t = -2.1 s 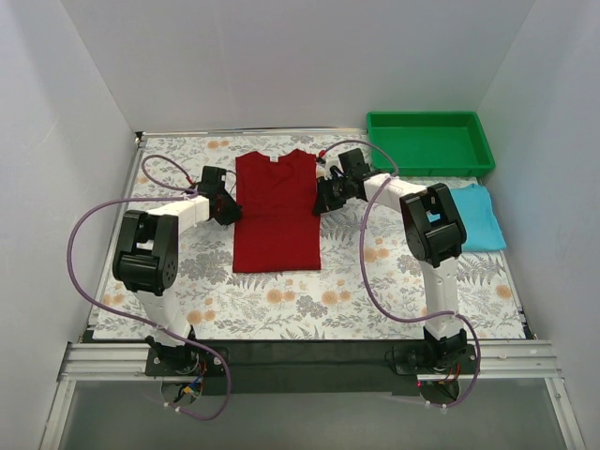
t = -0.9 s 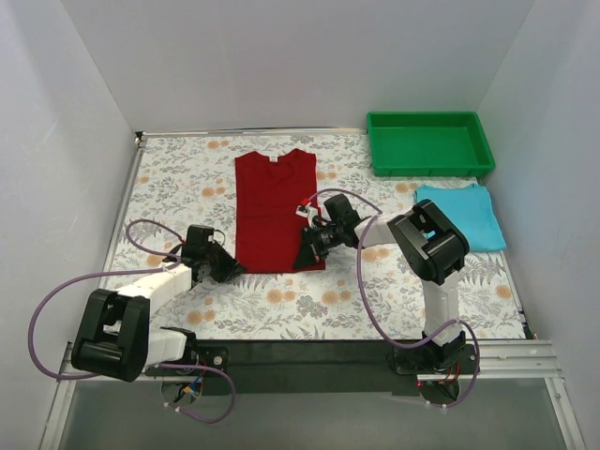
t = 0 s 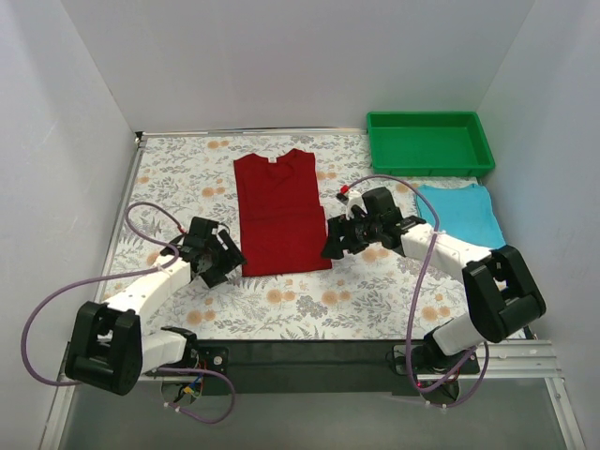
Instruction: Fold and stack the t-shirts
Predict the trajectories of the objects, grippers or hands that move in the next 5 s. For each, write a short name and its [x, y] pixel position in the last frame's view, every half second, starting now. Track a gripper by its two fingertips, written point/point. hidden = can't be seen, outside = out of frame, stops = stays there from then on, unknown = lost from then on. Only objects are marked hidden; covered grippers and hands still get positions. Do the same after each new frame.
red t-shirt: [281, 215] [281, 215] [281, 215] [281, 215] [280, 216] [279, 217] [287, 237] [297, 266] [294, 260] [294, 255] [292, 252]
robot's left gripper: [228, 277]/[245, 263] [235, 274]/[249, 267] [241, 271]/[250, 267] [246, 270]/[248, 269] [246, 271]/[249, 270] [247, 273]/[250, 272] [250, 290]/[253, 289] [255, 323]/[257, 322] [251, 300]/[253, 298] [244, 270]/[246, 268] [240, 251]/[243, 249]
robot's right gripper: [322, 254]/[338, 247] [341, 262]/[358, 258] [334, 269]/[351, 266] [324, 263]/[338, 261] [323, 264]/[334, 262] [321, 268]/[325, 267] [339, 282]/[341, 282] [363, 314]/[365, 313] [359, 278]/[360, 277] [343, 242]/[345, 241] [336, 228]/[337, 227]

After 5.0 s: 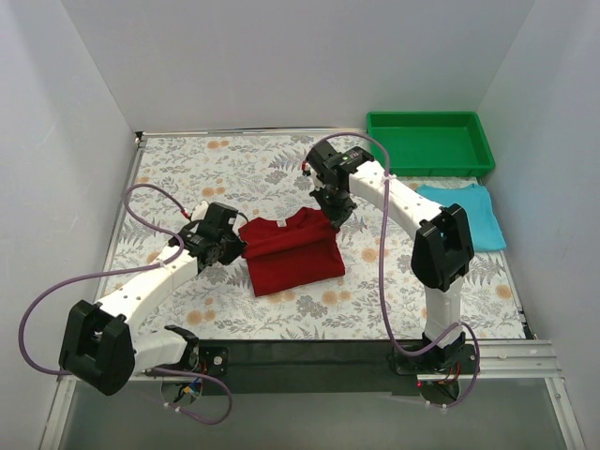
red t-shirt: [292, 252] [291, 251] [290, 249] [290, 244] [291, 243] [291, 243] [291, 242] [291, 242] [291, 240] stops
robot's left gripper: [240, 251]/[242, 249] [239, 253]/[241, 251] [240, 248]/[242, 246] [241, 238]/[243, 236] [232, 234]/[246, 226] [251, 246]/[265, 241] [262, 238]/[270, 236] [253, 211]/[272, 205] [247, 219]/[259, 212] [248, 215]/[265, 205] [263, 251]/[269, 248]
robot's right gripper: [335, 228]/[337, 227] [329, 227]/[331, 226] [329, 224]/[331, 223] [332, 223]/[333, 222] [330, 219]/[343, 214] [318, 235]/[327, 231] [312, 225]/[318, 223] [312, 201]/[319, 200] [303, 203]/[308, 204] [313, 211]/[318, 212] [281, 244]/[281, 244]

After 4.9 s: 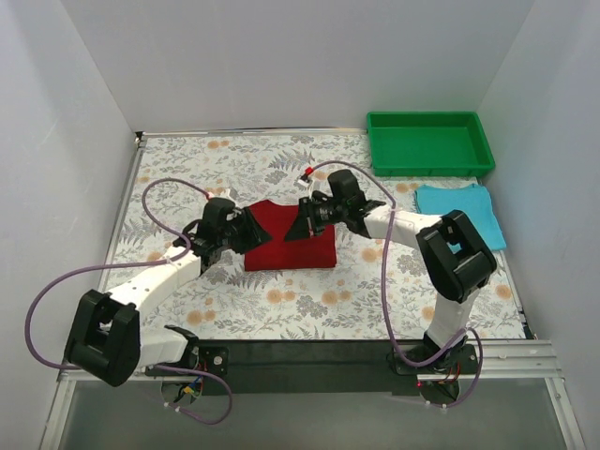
red t-shirt: [290, 236] [290, 237] [291, 237] [292, 237] [292, 237] [292, 237] [292, 237] [292, 238] [294, 241] [295, 243] [322, 238]
robot's left gripper: [263, 241]/[271, 237] [263, 267]/[264, 265] [257, 266]/[259, 265] [246, 269]/[259, 260] [244, 251]/[273, 243] [300, 248]/[327, 257] [320, 264]/[338, 280] [325, 268]/[327, 270] [326, 266]/[329, 268] [335, 268]/[338, 270] [331, 257]/[362, 271]
robot's right gripper: [283, 238]/[284, 237] [283, 264]/[284, 264] [316, 265]/[317, 265] [325, 234]/[325, 234] [331, 218]/[332, 218] [359, 204]/[378, 205] [387, 241]/[418, 245] [373, 256]/[398, 263] [343, 246]/[359, 260] [307, 245]/[318, 253] [321, 249]/[323, 249]

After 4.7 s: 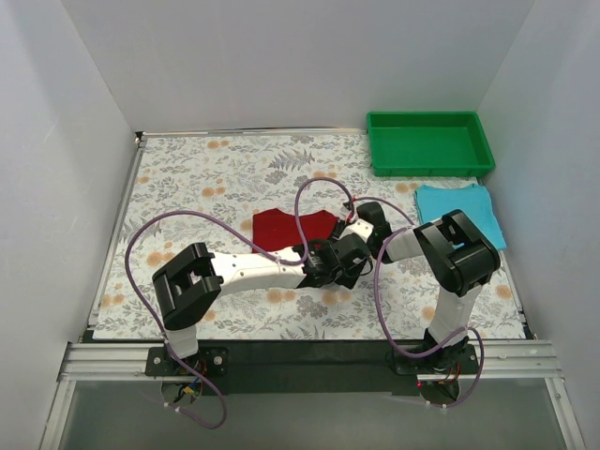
red t-shirt: [295, 245] [340, 233] [384, 221] [414, 216] [434, 214] [450, 216] [459, 218] stops
robot's left gripper: [337, 265]/[353, 274] [290, 222]/[325, 227] [212, 225]/[247, 218] [209, 223]/[243, 216] [209, 223]/[244, 216] [211, 221]/[245, 214] [212, 220]/[247, 213] [216, 224]/[250, 216] [194, 203]/[228, 188] [168, 238]/[196, 221] [170, 242]/[197, 225]
robot's right gripper: [313, 254]/[316, 256] [346, 239]/[349, 238] [408, 210]/[411, 209] [443, 201]/[447, 199] [461, 198]/[465, 197] [476, 207]/[480, 206] [473, 224]/[492, 219] [474, 216]/[507, 216] [473, 188]/[518, 205] [456, 237]/[502, 244] [452, 237]/[498, 242]

